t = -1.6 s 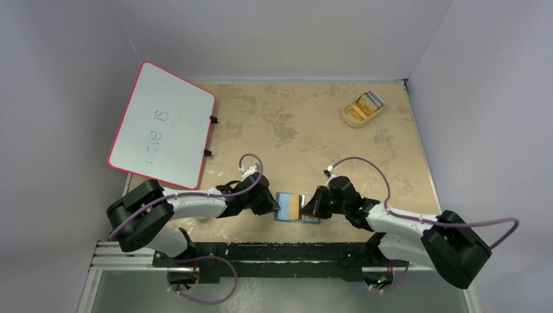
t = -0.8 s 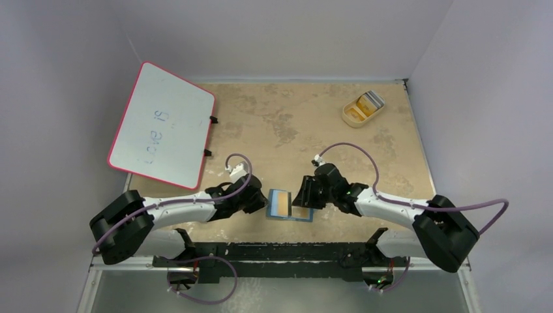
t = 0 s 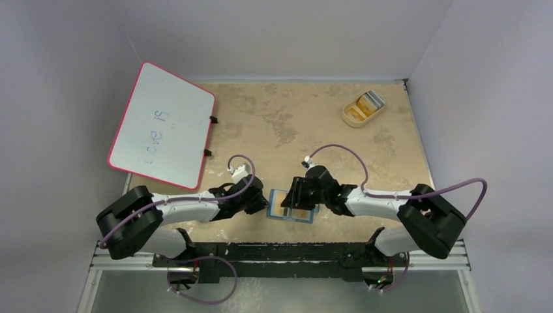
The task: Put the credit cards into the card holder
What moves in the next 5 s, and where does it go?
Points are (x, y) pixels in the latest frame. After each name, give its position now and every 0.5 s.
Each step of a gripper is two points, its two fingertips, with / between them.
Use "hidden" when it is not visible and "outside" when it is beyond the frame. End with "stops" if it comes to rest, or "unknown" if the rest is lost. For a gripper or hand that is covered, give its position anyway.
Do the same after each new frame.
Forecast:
blue card holder: (291, 206) (291, 206) (292, 207) (294, 207) (299, 206) (302, 207) (301, 206) (300, 205) (296, 203) (293, 201) (291, 200)
gold card with black stripe: (283, 204) (282, 205) (282, 205) (285, 205) (290, 204) (293, 205) (293, 204) (294, 203) hidden hidden hidden
robot's left gripper: (267, 204)/(269, 204) (262, 199)/(269, 195) (262, 206)/(274, 200) (271, 205)/(283, 199) (279, 203)/(289, 197) (286, 200)/(295, 195) (268, 200)/(280, 195) (277, 206)/(287, 200) (289, 199)/(295, 193) (290, 198)/(296, 195) (282, 192)/(287, 190)
robot's right gripper: (281, 205)/(288, 206) (292, 197)/(300, 199) (311, 202)/(320, 204) (314, 202)/(319, 203) (315, 201)/(323, 203) (322, 205)/(332, 207) (328, 208)/(328, 208) (322, 206)/(322, 206) (318, 203)/(318, 203) (301, 193)/(301, 193) (303, 190)/(304, 190)

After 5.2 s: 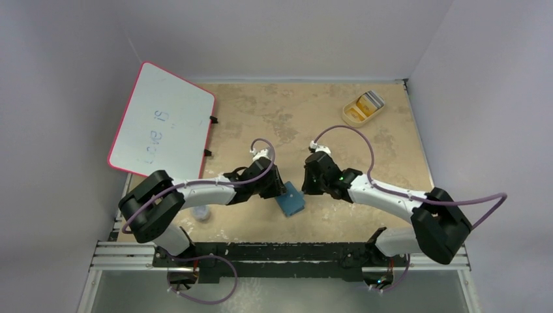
robot's right gripper: (303, 188)/(305, 188) (309, 178)/(311, 178) (303, 187)/(304, 187) (302, 186)/(303, 187) (299, 190)/(300, 191) stops

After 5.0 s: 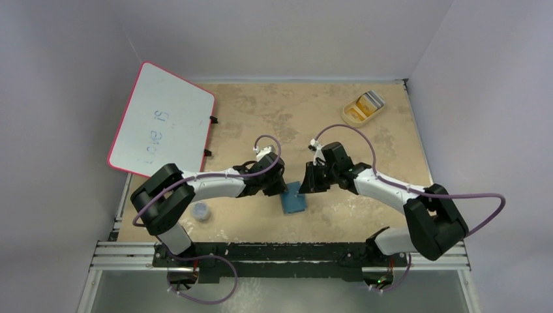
blue card holder: (294, 198) (294, 198) (292, 199) (290, 201) (290, 201) (287, 200) (283, 199) (282, 199) (282, 199) (293, 189) (308, 176)
robot's left gripper: (283, 190)/(287, 189) (284, 190)/(287, 189) (284, 190)/(287, 189) (285, 188)/(288, 187) (285, 188)/(288, 187) (286, 187)/(289, 186) (273, 183)/(278, 181) (261, 182)/(265, 180) (264, 193)/(268, 190) (273, 188)/(278, 186) (259, 152)/(274, 146)
robot's right gripper: (300, 191)/(301, 191) (295, 190)/(297, 190) (294, 193)/(295, 193) (294, 198)/(296, 198) (294, 199)/(296, 199) (290, 201)/(291, 200) (287, 202)/(288, 202) (285, 201)/(287, 201) (286, 202)/(288, 201) (300, 183)/(304, 182) (304, 160)/(322, 158)

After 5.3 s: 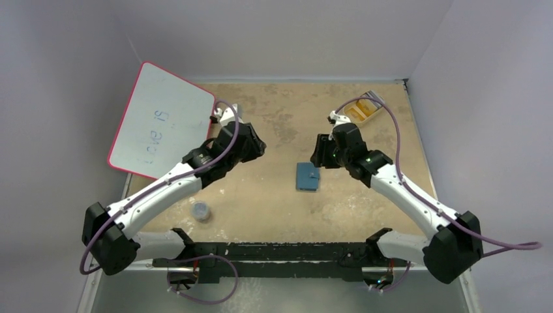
robot's left gripper: (257, 147)/(265, 145) (294, 161)/(295, 161) (302, 164)/(303, 163) (303, 166)/(304, 165) (302, 166)/(303, 165) (303, 166)/(304, 165) (302, 165)/(303, 164) (298, 166)/(302, 164) (294, 170)/(299, 168) stops
robot's right gripper: (312, 158)/(323, 158) (315, 167)/(318, 168) (315, 173)/(317, 173) (313, 175)/(315, 175) stops

